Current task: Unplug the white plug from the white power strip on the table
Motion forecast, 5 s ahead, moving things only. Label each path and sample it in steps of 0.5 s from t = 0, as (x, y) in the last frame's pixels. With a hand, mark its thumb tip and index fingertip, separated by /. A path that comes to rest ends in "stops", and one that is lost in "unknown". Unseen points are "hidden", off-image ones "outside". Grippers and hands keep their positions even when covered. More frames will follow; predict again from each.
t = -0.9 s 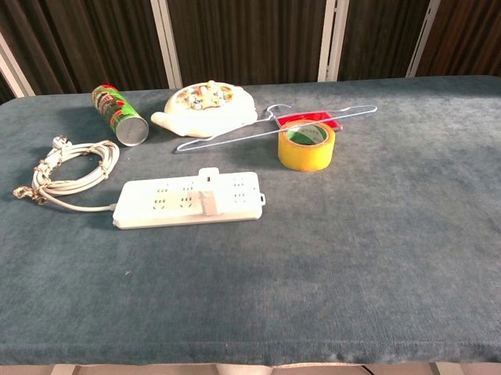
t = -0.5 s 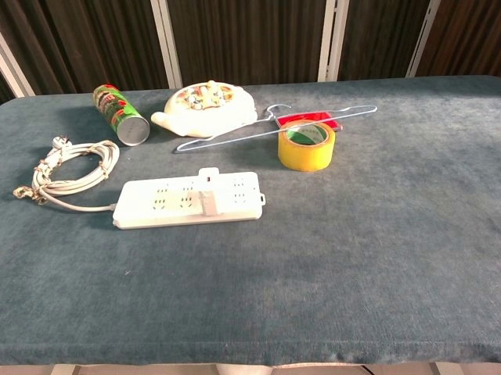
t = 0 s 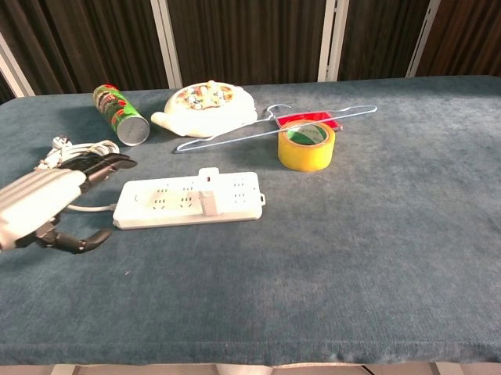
white plug: (208, 198) (208, 198) (208, 198) (208, 198) (209, 196) (210, 197) (210, 191) (212, 190) (209, 174) (174, 149) (79, 180)
left robot hand: (109, 232)/(135, 163) (172, 226)/(195, 161) (199, 223)/(220, 160) (218, 221)/(238, 158) (220, 213)/(236, 161) (221, 214)/(234, 178) (222, 209)/(234, 176) (223, 209)/(235, 175) (219, 195)/(232, 160) (186, 171)/(198, 133) (91, 201)/(103, 152)
right robot hand: outside outside outside outside outside (463, 177)/(420, 107) (359, 201)/(311, 165) (303, 212)/(253, 192) (293, 217)/(243, 199) (320, 190)/(271, 166) (385, 152)/(336, 108)

